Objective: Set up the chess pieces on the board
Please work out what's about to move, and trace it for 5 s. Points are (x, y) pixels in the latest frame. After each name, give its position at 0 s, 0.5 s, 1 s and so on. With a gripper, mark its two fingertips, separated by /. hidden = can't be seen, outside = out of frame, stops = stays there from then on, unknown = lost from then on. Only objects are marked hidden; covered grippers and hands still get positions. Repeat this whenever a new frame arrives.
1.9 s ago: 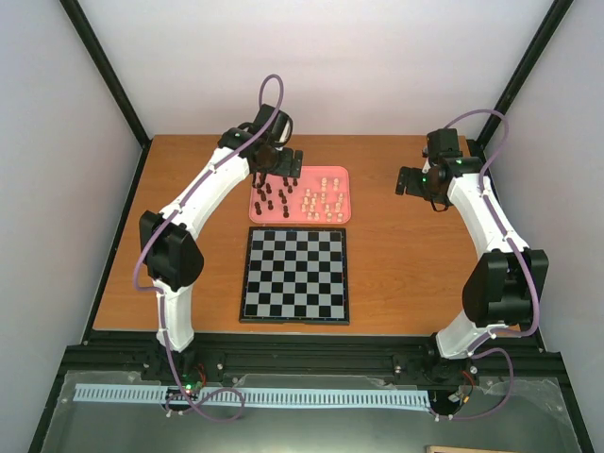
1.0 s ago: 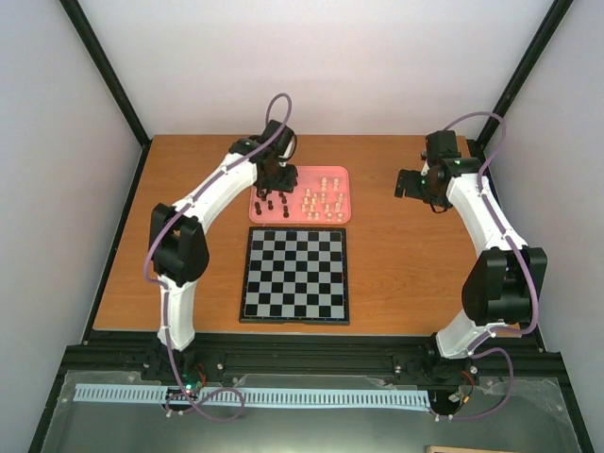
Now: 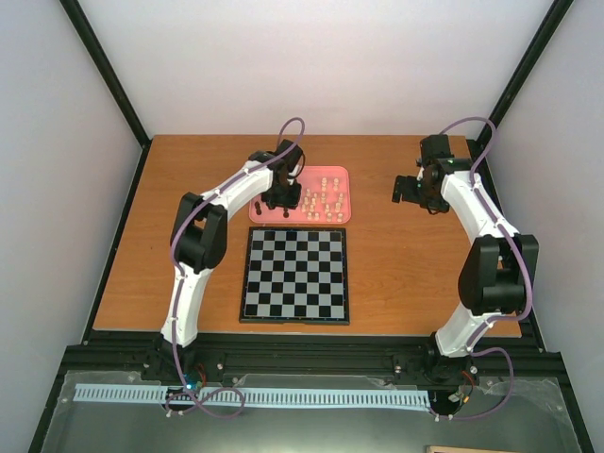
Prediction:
dark chess piece: (286, 211) (286, 211) (286, 211) (286, 211) (284, 211) (281, 209) (283, 219) (285, 224) (288, 227) stops
robot's left gripper: (281, 205)/(292, 206) (281, 205)/(291, 206) (281, 205)/(289, 206) (281, 206)/(289, 207) (284, 208)/(286, 208) (281, 205)/(284, 205) (285, 214)/(287, 214) (286, 223)/(289, 223) (292, 224)/(295, 224) stops
robot's right gripper: (397, 197)/(430, 205) (396, 199)/(429, 207) (395, 199)/(428, 207) (395, 199)/(428, 207) (395, 199)/(428, 207) (394, 203)/(427, 211) (393, 203)/(426, 211) (392, 205)/(425, 213) (392, 208)/(425, 216) stops

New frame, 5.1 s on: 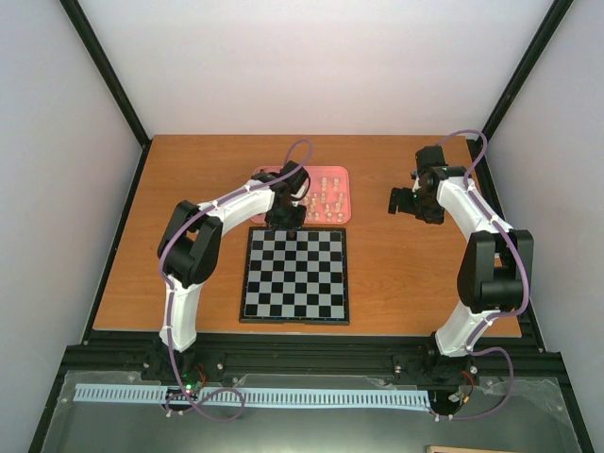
dark chess piece: hidden hidden (258, 209) (258, 209) (258, 209) (258, 209) (258, 208) (259, 203) (283, 206) (303, 219) (301, 227)
robot's left gripper: (292, 227)/(296, 228) (286, 226)/(303, 230) (277, 214)/(308, 221) (246, 189)/(266, 189) (248, 208)/(264, 208) (252, 209)/(265, 210) (256, 208)/(260, 208) (256, 204)/(260, 204) (293, 193)/(297, 193) (303, 217)/(307, 218) (300, 227)/(303, 228)

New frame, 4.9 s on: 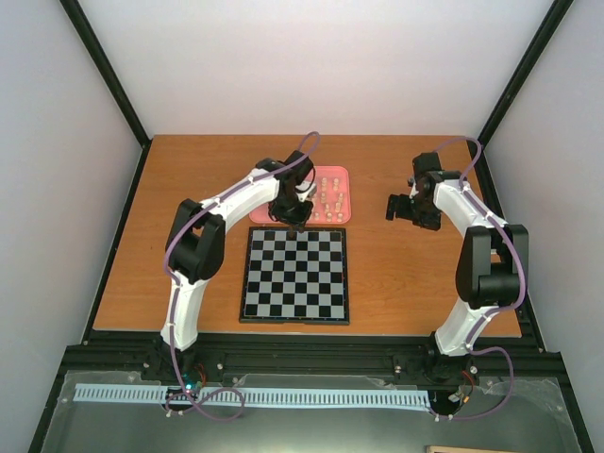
robot's left gripper: (300, 226)/(304, 227) (303, 228)/(307, 229) (303, 228)/(306, 229) (301, 230)/(305, 232) (301, 230)/(305, 232) (298, 229)/(310, 234) (299, 229)/(311, 234) (300, 223)/(315, 228) (296, 206)/(324, 217) (264, 182)/(294, 189) (240, 168)/(271, 172)

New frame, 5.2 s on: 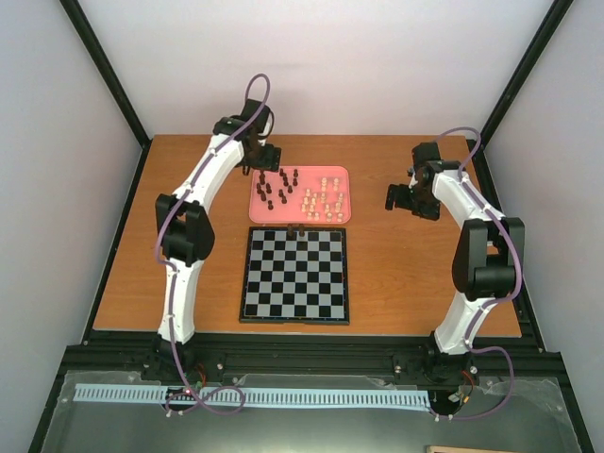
dark chess piece: (263, 195) (263, 195) (263, 195) (263, 195) (263, 195) (263, 195) (263, 195) (263, 195) (262, 184) (268, 176) (278, 177)
robot's left gripper: (244, 164)/(273, 166) (251, 172)/(271, 174) (248, 193)/(265, 193) (259, 187)/(272, 187) (257, 195)/(268, 195) (259, 193)/(268, 193) (261, 196)/(267, 196) (262, 195)/(266, 195) (257, 181)/(260, 181) (266, 172)/(269, 171) (275, 175)/(278, 174)

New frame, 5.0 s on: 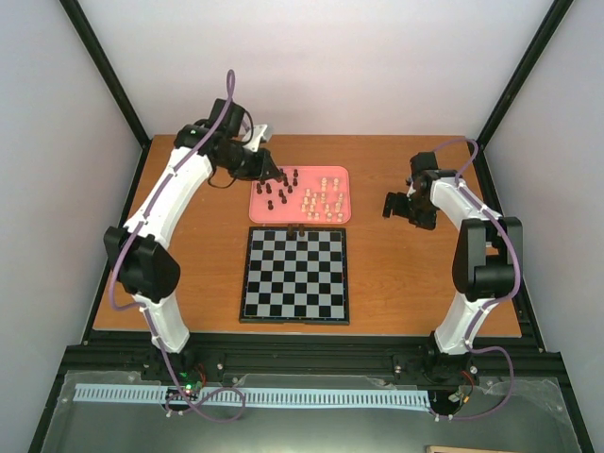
dark chess piece: (278, 176) (249, 217) (256, 226) (264, 228) (268, 230) stops
robot's left gripper: (275, 175)/(278, 175) (248, 215)/(251, 214) (257, 225)/(260, 225) (265, 224)/(268, 224) (267, 227)/(270, 228) (268, 228)/(272, 228) (268, 230)/(271, 230) (265, 231)/(274, 231) (253, 208)/(279, 210) (238, 172)/(260, 170) (254, 176)/(265, 174)

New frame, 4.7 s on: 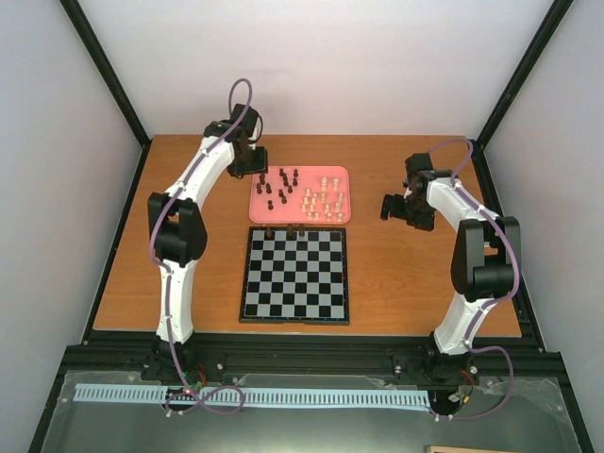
dark chess piece: (259, 189) (259, 189) (259, 189) (258, 188) (253, 181) (249, 171) (273, 203) (274, 223) (281, 226) stops
robot's left gripper: (246, 173)/(264, 171) (253, 178)/(263, 177) (253, 184)/(262, 183) (256, 188)/(262, 187) (255, 188)/(258, 187) (246, 167)/(250, 166) (276, 207)/(280, 207) (273, 227)/(276, 227) (280, 225)/(283, 225) (282, 227)/(285, 227) (278, 229)/(282, 230)

